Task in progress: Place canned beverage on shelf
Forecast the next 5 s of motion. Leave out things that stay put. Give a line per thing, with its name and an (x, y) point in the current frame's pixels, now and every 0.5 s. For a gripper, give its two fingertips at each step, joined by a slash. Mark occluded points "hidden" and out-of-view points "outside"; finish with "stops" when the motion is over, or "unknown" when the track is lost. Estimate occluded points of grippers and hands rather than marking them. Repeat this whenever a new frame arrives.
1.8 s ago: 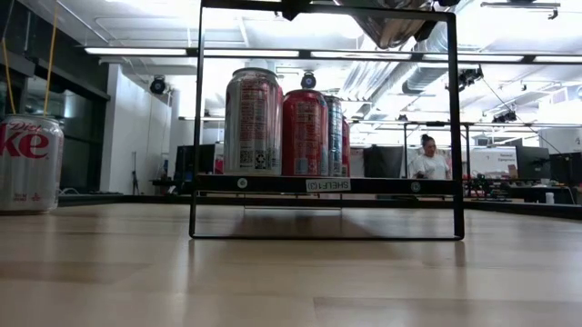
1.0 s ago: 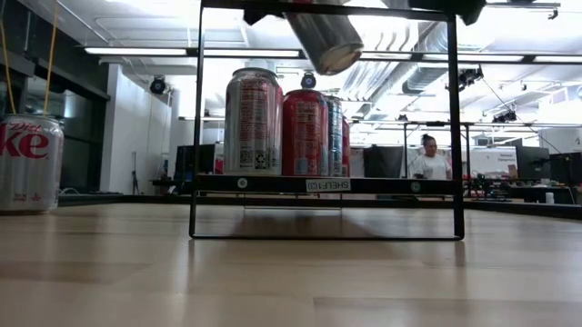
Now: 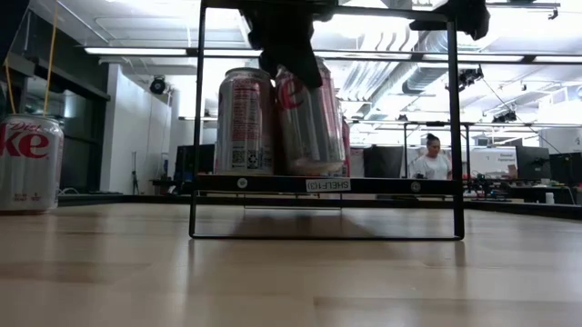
robot's left gripper: (306, 103)/(312, 93) (307, 105)/(312, 94) (308, 104)/(313, 94) (309, 105)/(315, 93) (322, 76)/(330, 57) outside outside outside outside outside outside
robot's right gripper: outside/(410, 25) outside/(409, 28) outside/(409, 28) outside/(409, 28) outside/(409, 29) outside/(389, 16) (366, 13)/(362, 38) (345, 69)/(345, 70) (340, 100)/(340, 100) (337, 96)/(337, 96) (295, 10)/(295, 10)

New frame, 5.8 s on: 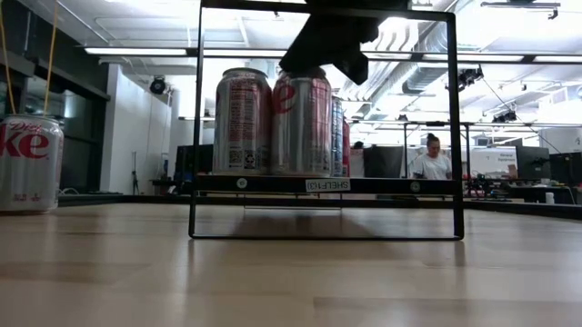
silver Diet Coke can: (28, 164) (28, 164) (28, 164) (28, 164) (28, 164) (28, 164) (28, 164) (29, 164) (30, 164) (50, 163) (84, 162)
robot's left gripper: outside outside (196, 21)/outside (59, 97)/(62, 91) (67, 112)/(53, 108) (48, 128)/(27, 123) (13, 144)/outside (25, 142)/(37, 147) (23, 138)/(52, 148) (31, 143)/(67, 147) (87, 145)/(110, 131)
robot's right gripper: (285, 70)/(285, 70) (291, 64)/(291, 64) (372, 32)/(372, 32) (373, 48)/(373, 48) (364, 47)/(364, 47) stops

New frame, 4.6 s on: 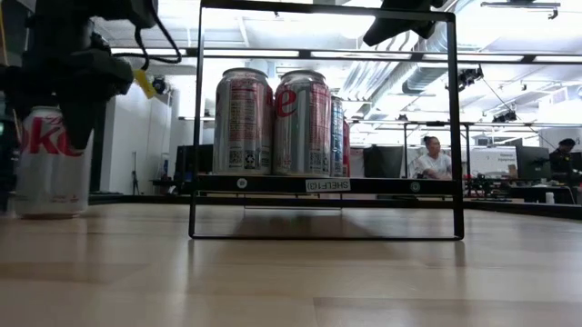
silver Diet Coke can: (55, 163) (92, 162) (106, 162) (120, 163) (121, 163) (121, 163) (121, 163) (118, 162) (124, 155) (129, 152) (132, 152)
robot's left gripper: (38, 145)/(73, 146) (89, 137)/(107, 121) (90, 107)/(128, 98) (89, 118)/(135, 111) (113, 101)/(156, 88) (113, 116)/(157, 109) (101, 137)/(147, 138) (114, 136)/(142, 137) (118, 132)/(109, 130) (149, 122)/(146, 112) (144, 133)/(138, 125)

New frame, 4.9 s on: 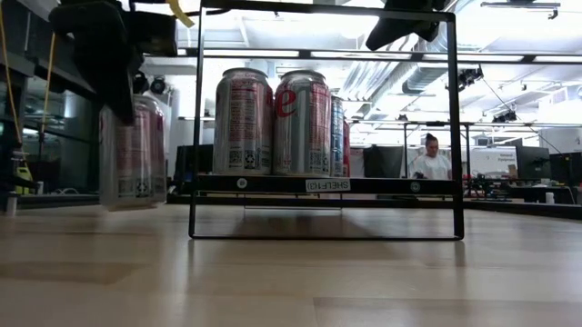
silver Diet Coke can: (133, 152) (129, 154) (125, 155) (117, 163) (117, 163) (117, 163) (117, 163) (115, 162) (122, 129) (195, 0) (313, 0)
robot's left gripper: (144, 132)/(138, 125) (144, 133)/(134, 126) (144, 134)/(131, 125) (153, 118)/(140, 104) (140, 83)/(125, 69) (141, 105)/(110, 99) (137, 127)/(104, 124) (131, 143)/(100, 143) (123, 140)/(103, 137) outside outside
robot's right gripper: (369, 49)/(369, 49) (369, 49)/(369, 49) (369, 49)/(369, 49) (369, 49)/(369, 49) (369, 49)/(369, 49) (370, 50)/(370, 50) (370, 50)/(370, 50) (370, 50)/(370, 50) (370, 50)/(370, 50) (400, 22)/(400, 22) (407, 21)/(407, 21)

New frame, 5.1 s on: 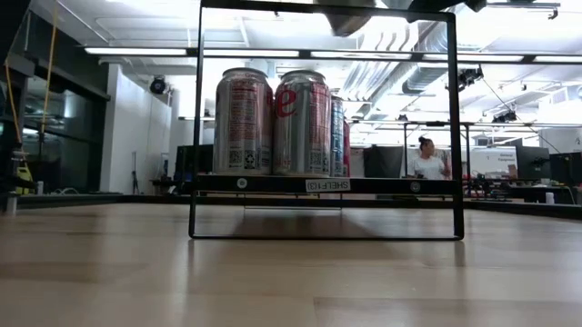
silver Diet Coke can: (334, 0) (339, 0) (352, 8) (365, 32) (369, 89) (361, 103) (358, 113) (355, 122) stops
robot's left gripper: outside outside outside (347, 25)/(355, 16) (350, 81)/(357, 74) (343, 96)/(350, 90) (342, 111)/(351, 105) (343, 110)/(353, 103) (359, 60)/(372, 45) outside outside
robot's right gripper: (407, 20)/(407, 20) (406, 21)/(406, 21) (408, 21)/(408, 21) outside outside outside (429, 4)/(429, 4) stops

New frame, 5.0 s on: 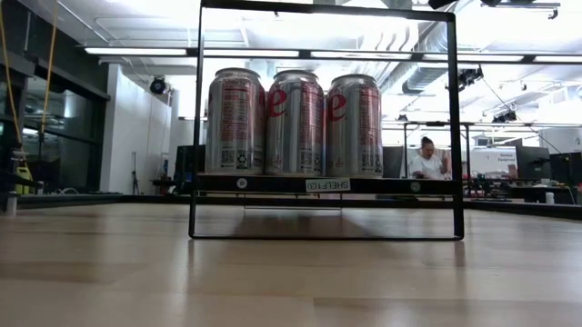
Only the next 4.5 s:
robot's right gripper: (431, 7)/(431, 7) (426, 1)/(426, 1) outside outside outside outside outside outside outside (451, 21)/(451, 21)

